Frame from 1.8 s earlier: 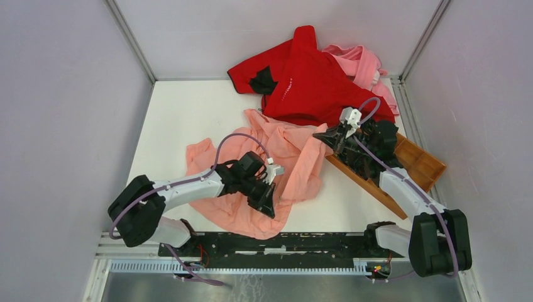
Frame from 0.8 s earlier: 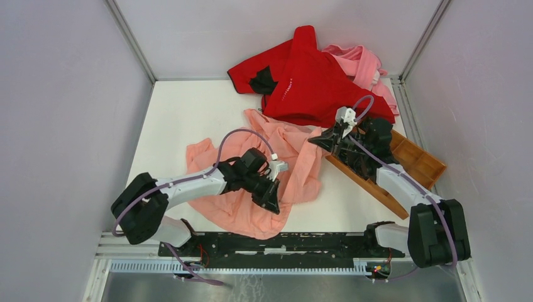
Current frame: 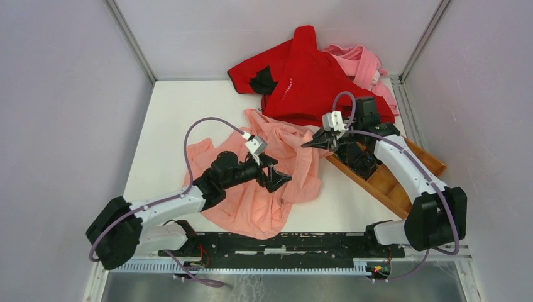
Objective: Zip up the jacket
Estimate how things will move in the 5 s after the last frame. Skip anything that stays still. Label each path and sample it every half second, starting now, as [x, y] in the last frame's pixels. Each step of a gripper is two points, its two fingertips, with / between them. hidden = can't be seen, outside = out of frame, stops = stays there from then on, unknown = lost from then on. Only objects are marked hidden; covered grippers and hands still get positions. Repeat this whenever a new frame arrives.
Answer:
robot's left gripper: [278, 162]/[291, 176] [289, 155]/[296, 166] [300, 166]/[301, 171] [303, 157]/[303, 157] [301, 144]/[301, 144] [307, 143]/[307, 143] [307, 135]/[307, 135] [308, 126]/[308, 126] [307, 120]/[307, 120] [306, 118]/[306, 118] [305, 116]/[305, 116]
robot's right gripper: [302, 144]/[302, 144] [299, 149]/[299, 149] [298, 150]/[298, 150] [306, 144]/[306, 130] [314, 170]/[315, 143] [298, 193]/[298, 174] [294, 183]/[298, 172] [293, 179]/[299, 167] [287, 181]/[294, 166] [283, 183]/[289, 167] [286, 170]/[295, 157]

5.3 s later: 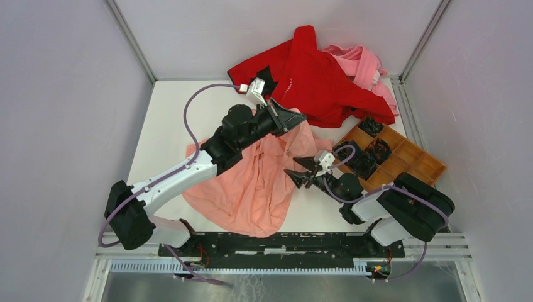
robot's left gripper: [305, 116]/[305, 116] [308, 118]/[308, 118] [308, 118]/[308, 118] [308, 118]/[308, 118] [307, 116]/[307, 116] [297, 114]/[297, 114] [294, 122]/[294, 122] [291, 130]/[291, 130] [289, 129]/[289, 129] [280, 133]/[288, 135] [260, 149]/[271, 150]
robot's right gripper: [284, 168]/[293, 158] [281, 161]/[287, 155] [283, 157]/[283, 157] [280, 156]/[282, 154] [279, 155]/[279, 155] [281, 165]/[281, 165] [284, 177]/[284, 177] [288, 187]/[288, 187] [292, 190]/[292, 190] stops

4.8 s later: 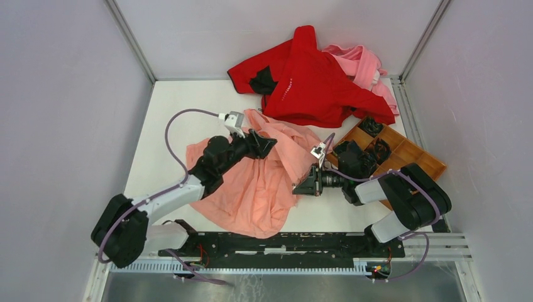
robot's left gripper: [264, 137]/[276, 139] [272, 170]/[279, 170] [286, 169]/[292, 168] [294, 166]/[294, 166] [301, 157]/[301, 157] [301, 151]/[301, 151] [302, 152]/[302, 152] [305, 146]/[305, 146] [306, 146]/[306, 146] [309, 153]/[309, 153] [310, 157]/[310, 157]
robot's right gripper: [293, 191]/[293, 191] [293, 191]/[293, 191] [293, 191]/[293, 191] [294, 192]/[294, 192] [295, 189]/[296, 188] [308, 174]/[308, 169] [315, 176]/[315, 165] [318, 201]/[312, 177] [313, 183]/[307, 168] [303, 174]/[297, 168] [295, 178]/[291, 175]

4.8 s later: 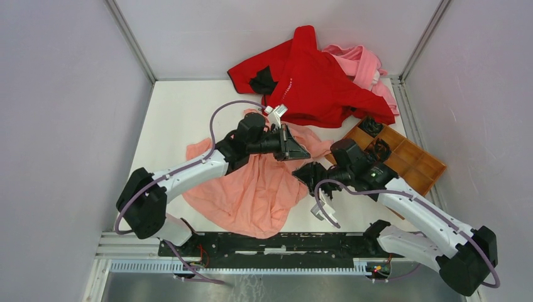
robot's left gripper: [310, 156]/[310, 156] [308, 155]/[308, 155] [308, 151]/[308, 151] [308, 150]/[308, 150] [308, 156]/[308, 156] [304, 149]/[304, 149] [298, 150]/[298, 150] [297, 160]/[297, 160] [298, 157]/[298, 157] [300, 158]/[300, 158] [302, 160]/[302, 160]
robot's right gripper: [297, 178]/[292, 174] [293, 179]/[293, 179] [287, 166]/[287, 166] [288, 181]/[288, 181] [293, 199]/[291, 193] [313, 199]/[307, 185] [325, 179]/[326, 162] [321, 183]/[321, 166] [310, 181]/[311, 164] [301, 176]/[302, 166] [301, 173]/[301, 173]

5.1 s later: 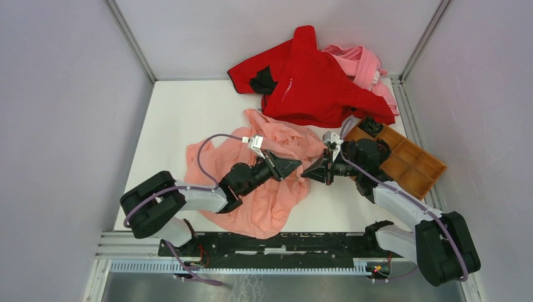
robot's left gripper: [300, 161]/[301, 161] [283, 161]/[294, 159] [272, 164]/[285, 155] [268, 157]/[275, 152] [292, 135]/[292, 135] [320, 114]/[320, 114] [300, 134]/[300, 134] [289, 140]/[289, 140] [284, 137]/[290, 136] [272, 142]/[281, 142] [287, 123]/[295, 124]
robot's right gripper: [301, 174]/[301, 174] [305, 179]/[305, 179] [310, 185]/[310, 185] [310, 186]/[310, 186] [310, 185]/[310, 185] [318, 172]/[318, 172] [307, 187]/[307, 187] [304, 190]/[304, 190] [307, 187]/[308, 185] [309, 182]/[310, 177] [318, 175]/[319, 169]

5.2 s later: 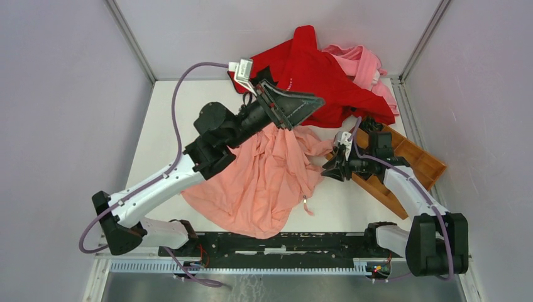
robot's left gripper: [315, 95]/[323, 99] [317, 96]/[329, 95] [280, 139]/[299, 151] [253, 171]/[273, 178] [315, 93]/[336, 86] [316, 94]/[338, 87] [255, 156]/[277, 166] [236, 174]/[247, 186] [236, 175]/[251, 185] [236, 180]/[244, 184] [242, 178]/[242, 178]

